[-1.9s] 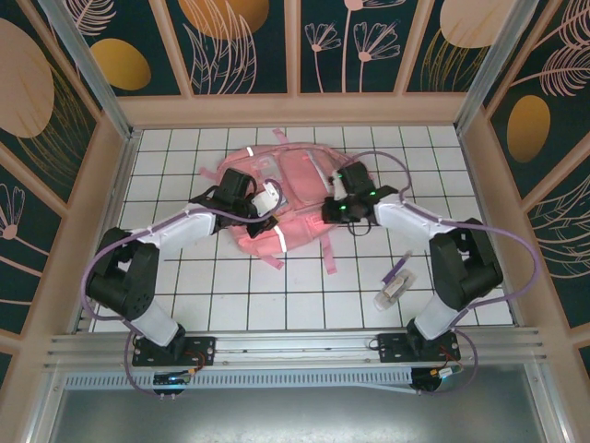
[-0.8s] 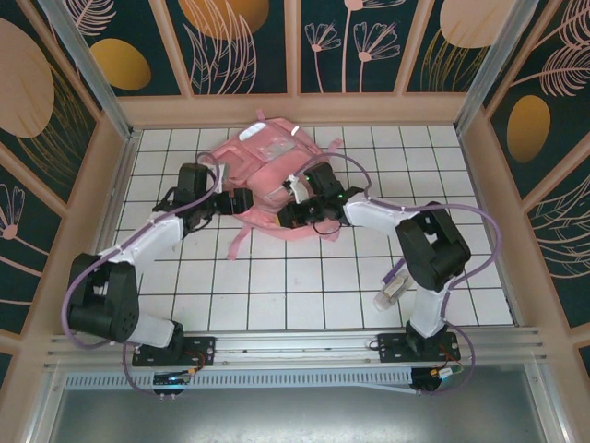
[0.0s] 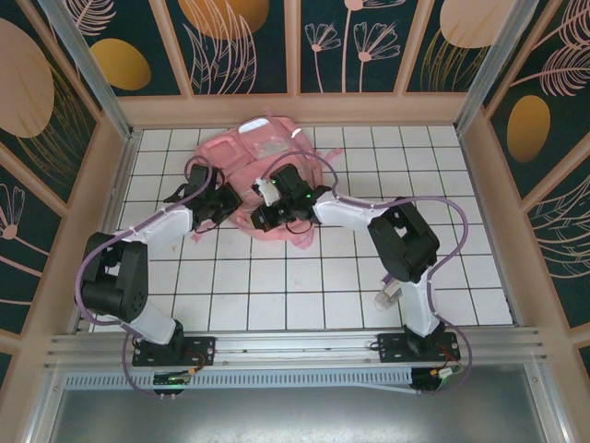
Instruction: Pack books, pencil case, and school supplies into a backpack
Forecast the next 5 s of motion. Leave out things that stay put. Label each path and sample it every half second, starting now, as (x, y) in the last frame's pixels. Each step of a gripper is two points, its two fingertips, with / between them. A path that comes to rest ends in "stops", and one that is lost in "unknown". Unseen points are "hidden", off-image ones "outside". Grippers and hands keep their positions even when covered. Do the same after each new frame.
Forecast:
pink backpack: (263, 176) (266, 176) (280, 178) (275, 183) (275, 183) (278, 183) (278, 186) stops
left gripper: (238, 203)/(238, 198) (237, 197)/(236, 193) (230, 176)/(229, 172) (223, 198)/(219, 189) (229, 200)/(228, 195) (234, 198)/(233, 192) (240, 205)/(238, 193) (245, 212)/(243, 195) (279, 204)/(274, 189) (307, 200)/(305, 189) (310, 194)/(310, 187)
right gripper: (254, 222)/(253, 218) (313, 201)/(313, 197) (267, 220)/(265, 215) (239, 224)/(237, 219) (251, 225)/(249, 220) (296, 218)/(296, 213) (318, 203)/(318, 196) (339, 188)/(340, 180) (346, 184)/(348, 174) (341, 192)/(343, 182) (325, 204)/(329, 189)

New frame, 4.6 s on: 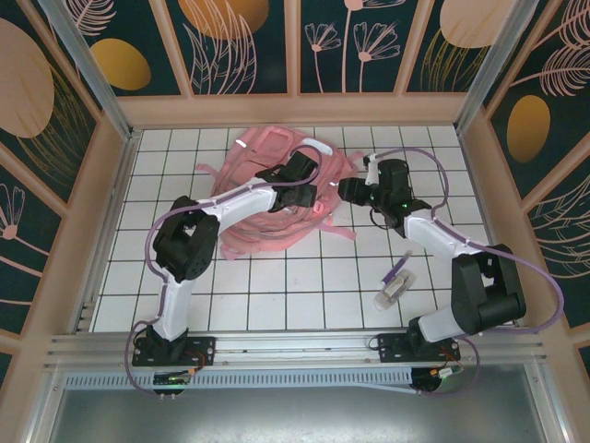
left gripper: (313, 199)/(312, 189) (309, 193)/(309, 186) (306, 188)/(306, 184) (304, 189)/(304, 184) (305, 185)/(306, 180) (307, 182)/(307, 177) (307, 180)/(307, 175) stops
right gripper: (340, 194)/(342, 184) (321, 206)/(326, 191) (304, 215)/(311, 199) (299, 213)/(302, 207) (298, 217)/(302, 209) (297, 221)/(302, 211) (294, 223)/(303, 211) (291, 225)/(304, 210) (288, 212)/(302, 202) (279, 225)/(289, 216) (270, 237)/(275, 229)

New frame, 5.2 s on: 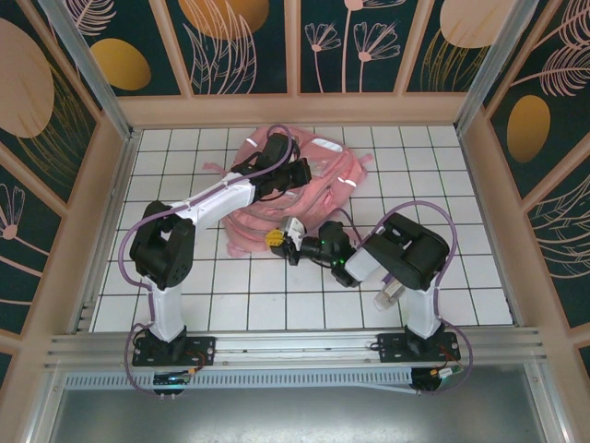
pink backpack: (289, 188) (291, 189) (290, 189) (290, 189) (291, 190) (293, 192) (294, 194) (296, 195) (300, 197) (306, 204) (304, 206)
left gripper: (307, 175)/(307, 171) (318, 180)/(316, 167) (282, 227)/(281, 213) (272, 235)/(274, 228) (269, 232)/(272, 228) (270, 229)/(273, 225) (273, 226)/(275, 222) (271, 221)/(273, 217) (253, 212)/(255, 209) (263, 219)/(265, 215) (246, 212)/(248, 209)
right gripper: (266, 242)/(269, 234) (314, 217)/(327, 199) (307, 215)/(310, 186) (292, 221)/(293, 204) (289, 214)/(290, 207) (288, 212)/(289, 207) (286, 213)/(287, 208) (290, 215)/(291, 211) (294, 218)/(295, 213) (278, 222)/(279, 217) (284, 220)/(285, 215)

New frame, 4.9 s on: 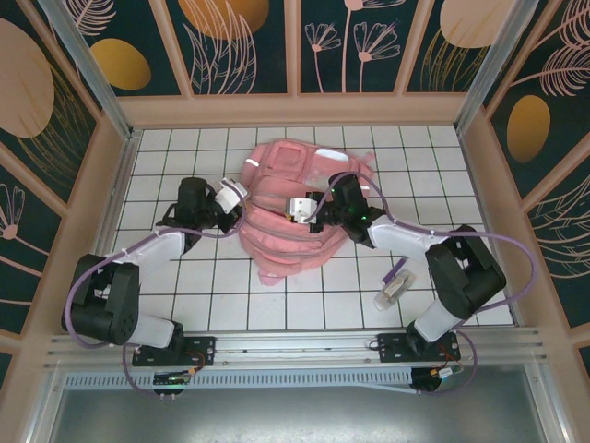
pink backpack: (302, 204) (309, 213) (307, 213) (308, 213) (308, 211) (312, 205) (315, 200) (317, 196) (318, 194) stops
purple pen: (396, 268) (396, 268) (396, 268) (396, 268) (396, 268) (396, 268) (396, 267) (395, 266) (391, 263) (383, 257) (375, 252)
small clear plastic case: (395, 289) (395, 289) (395, 289) (395, 289) (395, 289) (395, 289) (394, 289) (393, 288) (391, 287) (387, 285) (382, 282)
left gripper: (242, 210)/(243, 207) (264, 220)/(265, 216) (261, 218)/(263, 214) (272, 233)/(273, 214) (281, 247)/(285, 221) (298, 239)/(300, 213) (310, 231)/(312, 208) (306, 225)/(309, 213) (305, 218)/(308, 214) (307, 212)/(309, 208) (309, 206)/(311, 203)
right gripper: (287, 218)/(288, 213) (276, 228)/(277, 223) (288, 231)/(288, 221) (332, 183)/(352, 180) (370, 147)/(404, 150) (390, 226)/(397, 217) (405, 290)/(391, 270) (401, 291)/(387, 274) (397, 292)/(383, 277) (394, 292)/(379, 276) (390, 292)/(375, 276)

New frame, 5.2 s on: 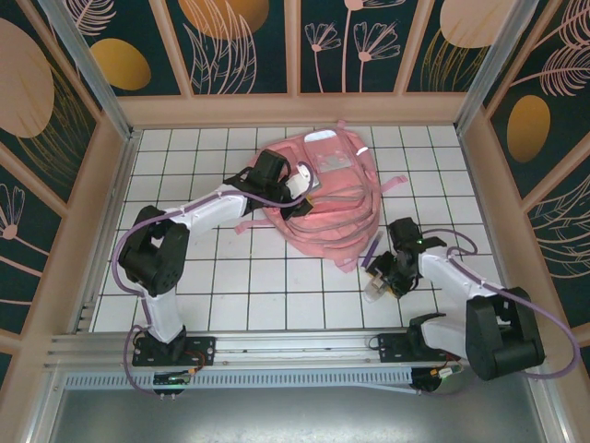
purple pen: (372, 249) (372, 250) (372, 250) (372, 250) (372, 250) (372, 250) (372, 250) (372, 250) (372, 250) (374, 251) (380, 238)
small clear plastic case: (381, 281) (380, 261) (373, 239) (356, 214) (339, 188) (337, 188) (332, 186) hidden hidden hidden hidden
left gripper: (310, 204)/(312, 200) (307, 194)/(309, 190) (306, 187)/(308, 183) (309, 185)/(311, 181) (312, 184)/(313, 180) (313, 185)/(314, 181) (314, 187)/(314, 181) (319, 195)/(312, 181) (317, 209)/(312, 186) (315, 221)/(317, 202) (317, 204)/(319, 200)
right gripper: (389, 292)/(373, 276) (386, 267)/(374, 255) (382, 245)/(372, 233) (375, 225)/(366, 211) (368, 205)/(360, 188) (360, 195)/(355, 181) (350, 187)/(348, 177) (372, 195)/(373, 180) (381, 228)/(379, 213) (385, 261)/(372, 248) (384, 243)/(377, 235)

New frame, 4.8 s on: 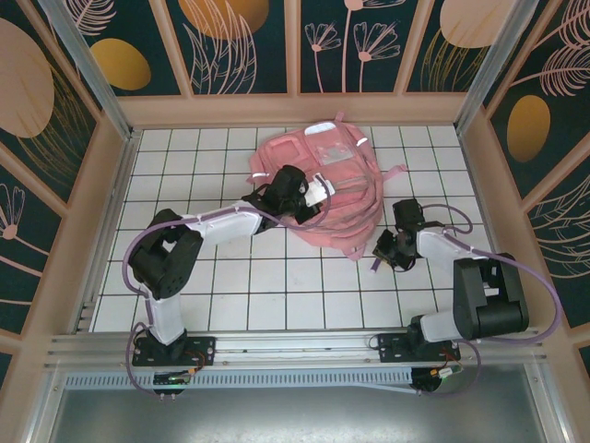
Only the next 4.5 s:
pink backpack: (321, 186) (323, 188) (323, 189) (326, 190) (329, 191) (331, 191) (330, 191) (303, 215) (287, 230) (285, 227)
purple pen: (382, 254) (377, 213) (343, 197) (342, 197) (341, 198) (341, 199) hidden hidden hidden hidden
left gripper: (316, 210)/(318, 206) (319, 194)/(321, 190) (325, 186)/(327, 182) (324, 187)/(326, 183) (328, 189)/(327, 182) (333, 184)/(328, 171) (322, 189)/(321, 174) (304, 220)/(302, 201) (302, 244)/(299, 220) (312, 249)/(311, 233)
right gripper: (384, 259)/(377, 252) (383, 218)/(378, 209) (350, 200)/(342, 179) (361, 206)/(353, 188) (370, 204)/(363, 188) (378, 200)/(373, 186) (380, 210)/(376, 197) (352, 194)/(347, 181) (343, 190)/(338, 178) (355, 215)/(353, 202)

